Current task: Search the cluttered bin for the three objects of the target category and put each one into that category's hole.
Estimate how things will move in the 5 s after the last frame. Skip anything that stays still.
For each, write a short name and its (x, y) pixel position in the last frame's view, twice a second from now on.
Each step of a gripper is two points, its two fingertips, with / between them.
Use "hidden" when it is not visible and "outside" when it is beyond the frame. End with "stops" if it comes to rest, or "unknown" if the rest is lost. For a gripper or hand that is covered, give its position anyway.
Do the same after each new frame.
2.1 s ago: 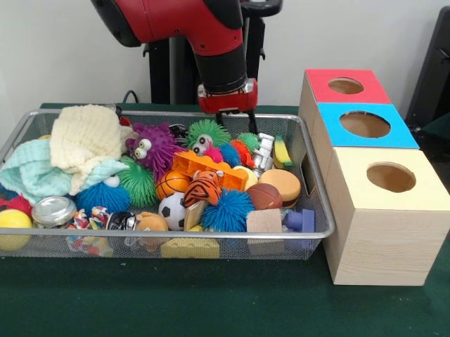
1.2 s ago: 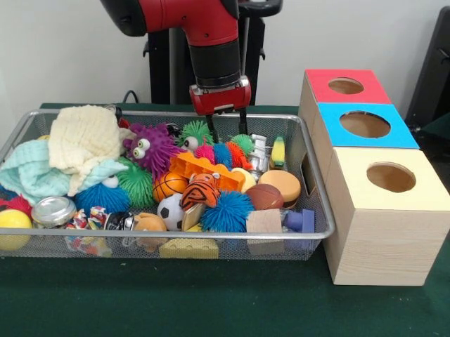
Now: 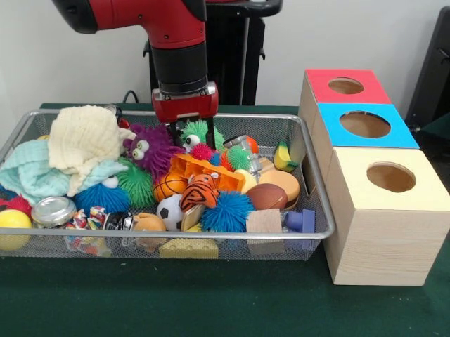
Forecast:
purple spiky toy: (151, 150) (149, 152) (155, 150) (156, 150) (157, 150) (157, 150) (156, 149) (155, 147) (154, 147) (156, 146) (165, 148)
multicolored spiky caterpillar: (219, 157) (220, 159) (220, 159) (221, 161) (221, 161) (221, 161) (222, 160) (221, 160) (221, 160) (223, 159) (235, 148)
long orange building block: (207, 174) (210, 178) (212, 181) (225, 187) (229, 188) (226, 185) stops
toy tiger: (200, 192) (200, 198) (200, 206) (205, 219) stops
silver toy robot: (246, 154) (245, 154) (245, 154) (244, 154) (244, 154) (243, 154) (242, 153) (241, 152) (241, 152) (242, 152) (267, 155)
gripper: (205, 152)/(182, 156) (201, 158)/(176, 162) (199, 164)/(174, 168) (215, 177)/(190, 181) (220, 181)/(194, 186) (218, 181)/(193, 186) (218, 171)/(195, 175) (213, 176)/(191, 179) (212, 180)/(191, 181) (212, 178)/(194, 177) (226, 163)/(213, 158)

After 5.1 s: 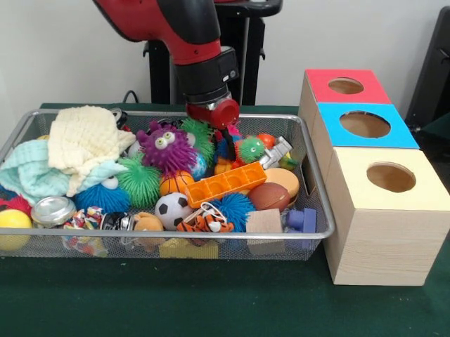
multicolored spiky caterpillar: (238, 145) (237, 144) (239, 143) (241, 143) (243, 143) (248, 141) (254, 139) (262, 133) (266, 129) (269, 129) (272, 130)
gripper: (228, 160)/(215, 155) (228, 154)/(220, 148) (229, 154)/(222, 148) (230, 155)/(223, 148) (231, 155)/(223, 148) (240, 155)/(235, 148) (252, 153)/(252, 144) (260, 151)/(264, 139) (282, 144)/(286, 130) (283, 142)/(287, 127) (285, 146)/(284, 131)

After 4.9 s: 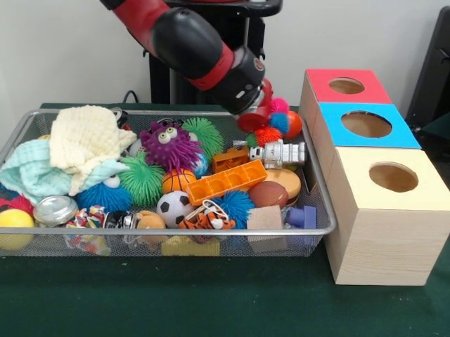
purple spiky toy: (170, 147) (161, 145) (141, 135) (143, 147) (140, 146) (148, 145) stops
green spiky toy with eyes: (202, 139) (200, 140) (179, 142) (155, 144) (146, 144) (151, 144) stops
multicolored spiky caterpillar: (271, 127) (274, 143) (273, 150) stops
orange building block: (231, 161) (226, 161) (200, 163) (179, 161) (180, 131) (209, 159) (205, 161) stops
small basketball: (179, 184) (172, 185) (168, 184) (169, 188) (175, 185) stops
cream cloth: (86, 143) (86, 143) (79, 143) (72, 145) (68, 143) stops
green spiky ball toy: (141, 180) (135, 181) (130, 183) (129, 186) (133, 188) stops
white baseball: (141, 150) hidden hidden (120, 160) (116, 161) (120, 162) stops
globe ball: (193, 164) (186, 165) (166, 162) (152, 168) (155, 170) stops
gripper: (286, 142)/(287, 127) (260, 155)/(249, 143) (209, 149)/(193, 140) (167, 139)/(149, 130) (114, 126)/(95, 114) (61, 112)/(42, 98) (39, 88)/(20, 75) (48, 77)/(31, 64) (53, 72)/(38, 58) (52, 84)/(36, 71) (77, 113)/(57, 106)

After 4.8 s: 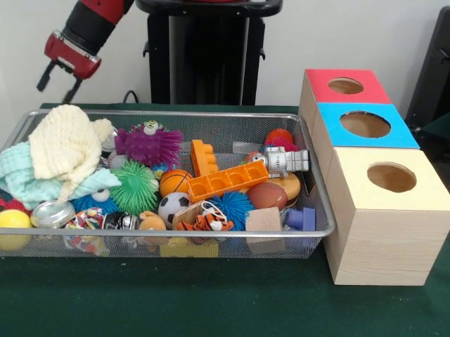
gripper: (64, 105)/(45, 95) (105, 116)/(84, 116) (128, 124)/(109, 127) (147, 126)/(129, 132) (156, 118)/(138, 125) (154, 107)/(135, 114) (114, 85)/(92, 88) (101, 52)/(74, 51) (134, 88)/(109, 87) (139, 160)/(116, 166) (107, 174)/(81, 180)

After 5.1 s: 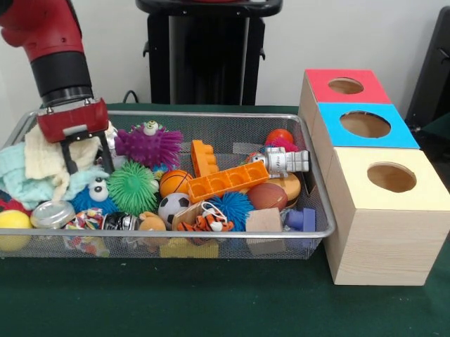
purple spiky toy: (148, 145) (148, 145) (148, 145) (182, 144) (226, 144) (237, 145) (238, 145) (240, 145) (244, 144) (251, 145) hidden
green spiky toy with eyes: (151, 144) (151, 144) (151, 144) (159, 142) (172, 141) (181, 141) (186, 141) (193, 140) (210, 134) (245, 114) (260, 112)
long orange building block: (228, 181) (228, 181) (228, 181) (228, 179) (228, 178) (228, 178) (228, 178) (226, 178) (226, 178) (230, 184) (234, 190)
orange building block: (205, 161) (205, 161) (205, 161) (205, 161) (208, 161) (211, 161) (214, 161) (219, 161) hidden hidden hidden
small basketball: (176, 185) (176, 185) (177, 185) (182, 185) stops
cream cloth: (64, 151) (70, 146) (75, 144) (84, 143) (103, 139) (115, 138) (121, 138) (132, 138) (155, 133) (192, 128) (213, 121)
mint cloth: (39, 176) (41, 170) (42, 169) (49, 169) (64, 165) (73, 163) (77, 161) (84, 157) (109, 152) (157, 154) (181, 157)
green spiky ball toy: (133, 187) (132, 187) (134, 187) (139, 187) (142, 187) stops
blue spiky toy with eyes: (95, 199) (94, 197) (95, 197) (97, 195) stops
white baseball: (120, 162) (121, 162) (126, 161) (138, 158) (151, 154) (159, 152) (162, 151) (166, 151) (177, 148) (222, 156) (239, 156)
globe ball: (157, 169) (157, 169) (159, 169) (170, 168) (183, 166) (191, 164) (193, 163) (198, 161) (210, 157) (238, 150) (258, 152)
gripper: (105, 174)/(79, 180) (100, 179)/(76, 184) (109, 177)/(86, 185) (118, 175)/(97, 183) (132, 175)/(115, 181) (142, 177)/(126, 182) (144, 177)/(130, 182) (149, 178)/(138, 182) (165, 176)/(164, 178) (208, 168)/(211, 169) (229, 164)/(234, 165)

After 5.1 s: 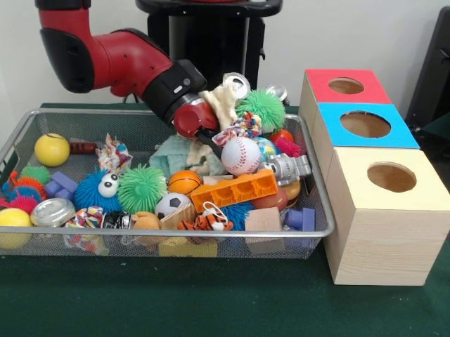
green spiky toy with eyes: (261, 112) (271, 114) (270, 116) (267, 129) stops
multicolored spiky caterpillar: (276, 152) (276, 152) (275, 153) (267, 160) stops
long orange building block: (234, 190) (235, 190) (233, 189) (230, 190) (224, 190) stops
toy tiger: (205, 223) (205, 223) (205, 223) (204, 224) (196, 226) stops
silver toy robot: (284, 168) (284, 168) (283, 169) (281, 170) (276, 172) stops
small basketball: (185, 186) (185, 186) (182, 185) (152, 172) (151, 147) stops
cream cloth: (214, 121) (228, 118) (213, 118) (75, 128) (55, 126) (53, 127) (57, 128) (71, 129) (71, 129) (72, 129) (74, 130)
mint cloth: (183, 157) (190, 158) (177, 159) (58, 160) (44, 159) (41, 159) (47, 160) (60, 161) stops
green spiky ball toy: (142, 190) (142, 190) (140, 190) (122, 193) (130, 191) stops
blue spiky toy with eyes: (99, 192) (99, 192) (97, 192) (73, 194) (74, 197) (74, 197) (77, 196) stops
white baseball: (240, 156) (242, 156) (191, 157) (100, 163) (127, 161) stops
globe ball: (260, 152) (264, 152) (268, 151) (255, 154) stops
gripper: (229, 164)/(234, 165) (242, 165)/(246, 165) (254, 175)/(245, 175) (106, 181)/(87, 176) (60, 178)/(37, 168) (57, 178)/(34, 168) (64, 180)/(41, 173) (103, 150)/(82, 147) (96, 140)/(75, 137) (112, 115)/(90, 113) (121, 94)/(99, 94)

